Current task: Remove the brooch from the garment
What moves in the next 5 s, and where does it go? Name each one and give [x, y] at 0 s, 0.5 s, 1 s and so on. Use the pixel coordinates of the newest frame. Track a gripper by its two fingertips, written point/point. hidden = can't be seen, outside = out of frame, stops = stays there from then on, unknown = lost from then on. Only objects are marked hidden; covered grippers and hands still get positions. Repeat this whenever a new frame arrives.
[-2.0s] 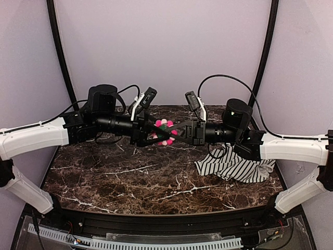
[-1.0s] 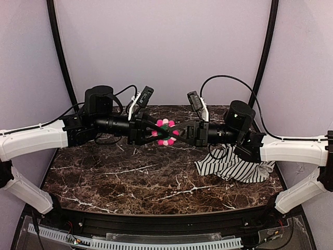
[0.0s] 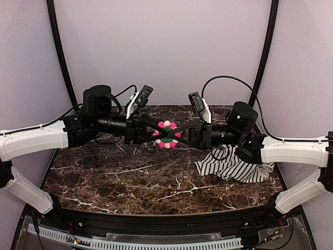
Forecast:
pink flower brooch: [167, 134] [170, 130] [172, 127] [175, 134] [179, 138] [181, 139] stops
left gripper: [167, 134]/[164, 132] [165, 133]/[160, 124] [167, 133]/[158, 119] [181, 138]/[169, 127] [186, 139]/[174, 131] [186, 140]/[176, 132] [185, 144]/[173, 134] [187, 147]/[171, 134] [189, 147]/[173, 132] [188, 141]/[175, 131] [187, 138]/[177, 131]
right gripper: [170, 133]/[171, 134] [172, 129]/[173, 130] [174, 126]/[175, 127] [178, 132]/[179, 134] [182, 136]/[183, 137] [184, 138]/[186, 139] stops

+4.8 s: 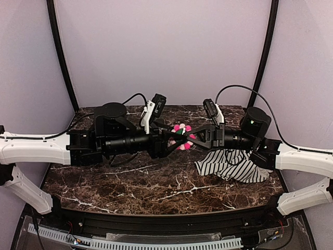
left gripper: [187, 139]/[176, 130] [187, 138]/[178, 132] [187, 139]/[180, 134] [186, 139]/[181, 136] [186, 139]/[183, 137] [186, 139]/[183, 137] [185, 137]/[182, 135] [182, 134]/[177, 129] [178, 131]/[173, 124] [175, 130]/[170, 121] [177, 144]/[172, 131]

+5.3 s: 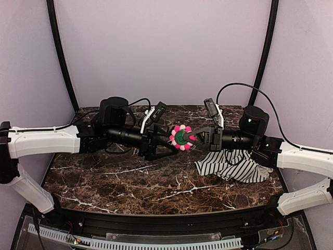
pink flower brooch: [182, 137] [182, 137] [180, 139] [176, 134] [177, 136] stops
left gripper: [178, 152]/[170, 134] [183, 149]/[171, 134] [189, 145]/[173, 131] [185, 142]/[168, 128] [182, 140]/[170, 130] [180, 138]/[171, 130] [183, 138]/[173, 132] [183, 137]/[174, 132] [181, 135]/[174, 132] [180, 135]/[175, 133] [179, 134]/[174, 132]
right gripper: [184, 136]/[186, 137] [184, 135]/[185, 137] [182, 137]/[183, 139] [179, 132]/[180, 133] [179, 134]/[180, 136] stops

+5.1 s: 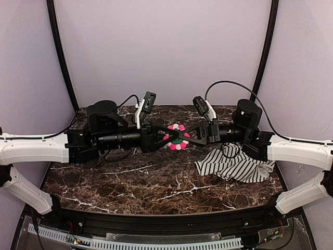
left gripper: [178, 134]/[174, 132] [178, 133]/[174, 131] [177, 133]/[174, 131] [177, 135]/[174, 133] [180, 141]/[176, 137] [181, 139]/[177, 137] [180, 138]/[177, 136] [174, 135]/[173, 133] [171, 137]/[169, 135] [170, 137]/[168, 136] [170, 140]/[168, 138]
right gripper: [179, 135]/[181, 136] [180, 135]/[181, 136] [180, 135]/[181, 137] [181, 135]/[182, 137] [183, 135]/[184, 137] [183, 136]/[184, 137] [186, 135]/[187, 136] [189, 137]/[190, 134] [177, 146]/[183, 134] [168, 146]/[179, 134] [166, 145]/[178, 134]

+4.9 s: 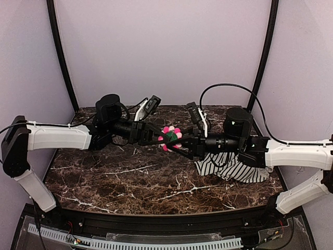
pink flower brooch: [171, 139] [170, 141] [170, 143] [171, 150] [172, 149] [174, 148] [175, 146] [175, 144] [174, 143] stops
left gripper: [170, 140]/[168, 138] [169, 141]/[168, 140] [168, 143]/[167, 142] [169, 150]/[168, 148] [170, 150]/[168, 148] [172, 148]/[171, 146] [173, 146]/[172, 144] [174, 145]/[172, 143] stops
right gripper: [166, 145]/[178, 134] [165, 145]/[177, 135] [164, 146]/[176, 137] [164, 152]/[174, 143] [164, 152]/[175, 142] [166, 150]/[177, 141] [168, 148]/[178, 140] [169, 146]/[178, 139] [172, 144]/[178, 139] stops

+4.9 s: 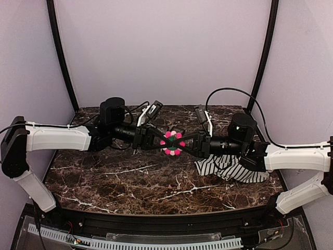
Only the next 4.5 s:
pink flower brooch: [173, 143] [172, 142] [172, 142] [173, 141] [172, 142] [171, 142] [170, 142] [170, 139] [172, 124] [178, 121]
left gripper: [172, 144]/[170, 142] [171, 143]/[169, 141] [171, 143]/[170, 141] [172, 142]/[170, 140] [172, 143]/[170, 141] [171, 143]/[169, 141] [170, 143]/[168, 141] [169, 142]/[167, 140] [164, 137]/[160, 132] [139, 111]/[137, 108]
right gripper: [173, 143]/[177, 139] [173, 142]/[176, 139] [173, 141]/[176, 138] [174, 140]/[176, 138] [174, 137]/[177, 136] [177, 136]/[179, 135] [180, 137]/[181, 136] [176, 143]/[178, 140] [178, 126]/[180, 125] [180, 123]/[182, 122]

